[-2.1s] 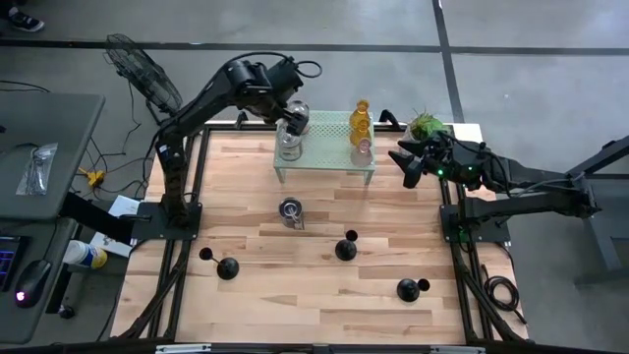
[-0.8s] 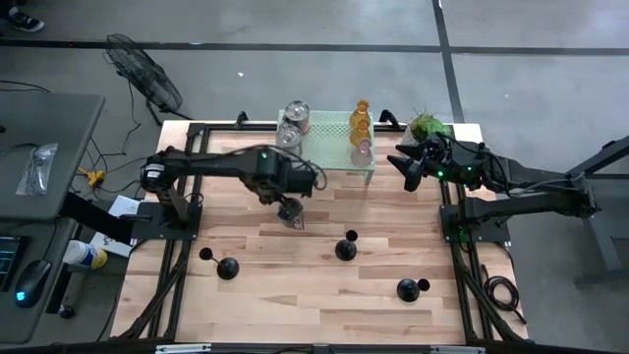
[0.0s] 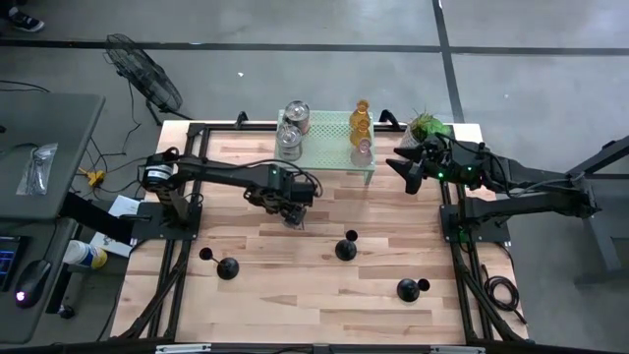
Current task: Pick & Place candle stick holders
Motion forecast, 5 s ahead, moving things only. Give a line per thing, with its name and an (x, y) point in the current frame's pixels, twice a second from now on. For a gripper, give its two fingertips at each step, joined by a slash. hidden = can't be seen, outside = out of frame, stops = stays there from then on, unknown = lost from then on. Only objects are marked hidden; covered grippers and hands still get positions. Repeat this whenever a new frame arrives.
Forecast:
metal cup with handle: (291, 212) (293, 210) (293, 210) (291, 211) (291, 211) (292, 213) (292, 214) (292, 217) (291, 222) stops
robot's left gripper: (265, 203)/(287, 215) (268, 202)/(290, 212) (272, 209)/(287, 215) (272, 210)/(283, 215) (272, 211)/(281, 216) (273, 212)/(280, 215) (275, 213)/(279, 215) (277, 216)/(278, 216) (278, 216)/(278, 216) stops

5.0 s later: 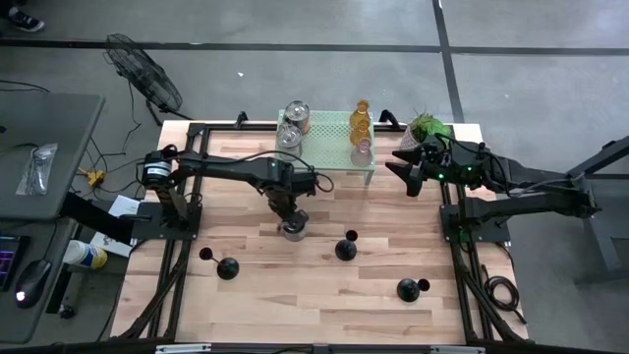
metal cup with handle: (292, 226) (298, 223) (305, 210) (314, 186) (320, 156) (320, 144) (318, 140) stops
robot's left gripper: (283, 216)/(283, 216) (292, 212)/(292, 212) (298, 208)/(298, 208) (303, 175)/(303, 175) (308, 137)/(308, 137) (313, 131)/(313, 131) (310, 125)/(310, 125) (309, 122)/(309, 122) (309, 118)/(309, 118) (305, 120)/(305, 120) (295, 136)/(295, 136)

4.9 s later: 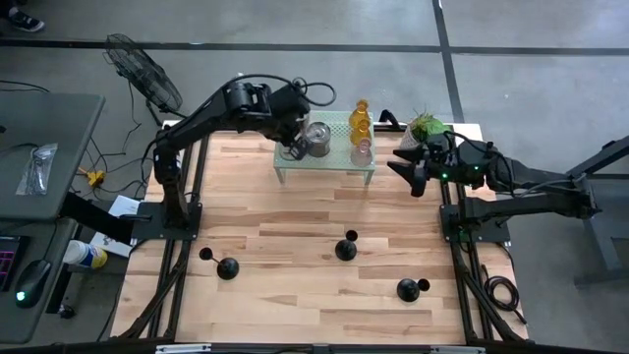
robot's left gripper: (294, 133)/(294, 133) (299, 151)/(299, 151) (303, 167)/(303, 167) (297, 179)/(297, 179) (296, 185)/(296, 185) (265, 194)/(265, 194) (244, 199)/(253, 206) (233, 229)/(244, 237) (219, 232)/(230, 238) (202, 234)/(210, 237) (201, 231)/(214, 237)
robot's right gripper: (387, 163)/(391, 152) (386, 165)/(390, 154) (386, 167)/(390, 156) (386, 171)/(390, 159) (386, 174)/(391, 162) stops

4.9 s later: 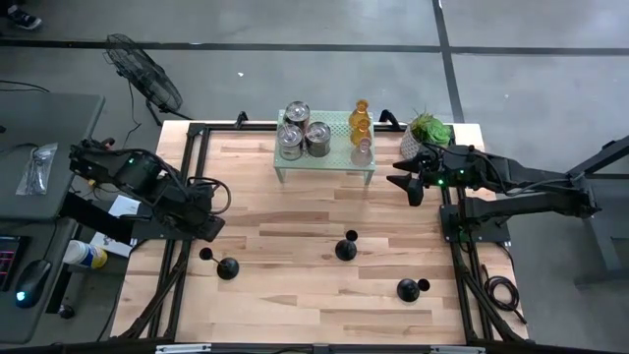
robot's left gripper: (202, 232)/(213, 237) (200, 233)/(214, 241) (198, 232)/(210, 239) (200, 231)/(210, 240) (202, 228)/(206, 246) (205, 230)/(199, 251) (209, 225)/(201, 247) (208, 228)/(199, 250) (206, 240)/(195, 262) (210, 241)/(203, 265) (213, 241)/(210, 265)

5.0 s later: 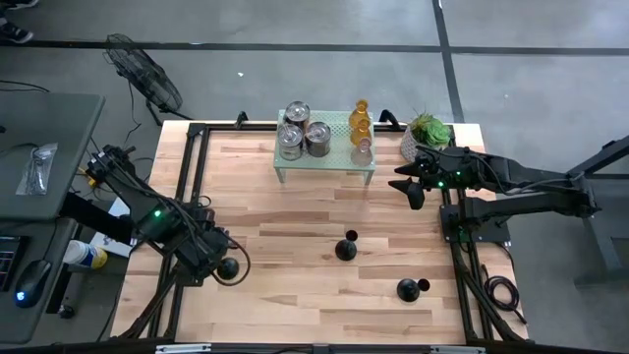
black candlestick holder: (220, 264) (220, 264) (220, 264) (220, 264) (219, 266) (225, 262) (240, 250) (258, 236) (277, 222) (286, 216) (286, 215)
robot's left gripper: (213, 241)/(210, 265) (213, 247)/(210, 268) (212, 252)/(210, 264) (211, 253)/(210, 263) (209, 256)/(209, 265) (219, 246)/(221, 255) (228, 234)/(231, 241) (243, 220)/(246, 227) (269, 202)/(272, 209) stops
robot's right gripper: (388, 183)/(393, 171) (388, 183)/(393, 172) (387, 184)/(393, 173) (387, 184)/(393, 173) (387, 184)/(392, 172) (374, 182)/(377, 169) (337, 207)/(338, 190) (315, 214)/(316, 197) (288, 215)/(292, 199) (283, 213)/(288, 197) (281, 215)/(286, 199)

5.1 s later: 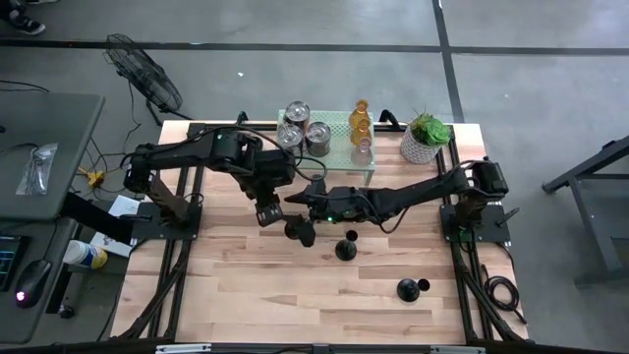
black candlestick holder: (286, 215) (286, 215) (286, 215) (285, 215) (287, 216) (288, 216) (287, 218) (287, 221) (289, 221) (295, 205) (307, 169)
robot's left gripper: (273, 200)/(275, 207) (272, 200)/(275, 208) (272, 200)/(275, 208) (272, 200)/(275, 207) (273, 200)/(275, 207) (276, 199)/(278, 207) (276, 199)/(278, 207) (275, 199)/(278, 208) (272, 202)/(274, 211) (260, 175)/(264, 185) (243, 141)/(250, 149)
robot's right gripper: (280, 217)/(284, 201) (275, 215)/(277, 198) (273, 214)/(274, 201) (273, 208)/(273, 207) (273, 210)/(273, 209) (273, 213)/(273, 207) (273, 208)/(273, 207) (273, 208)/(273, 208) (274, 209)/(274, 209) (280, 197)/(280, 197) (300, 153)/(300, 153)

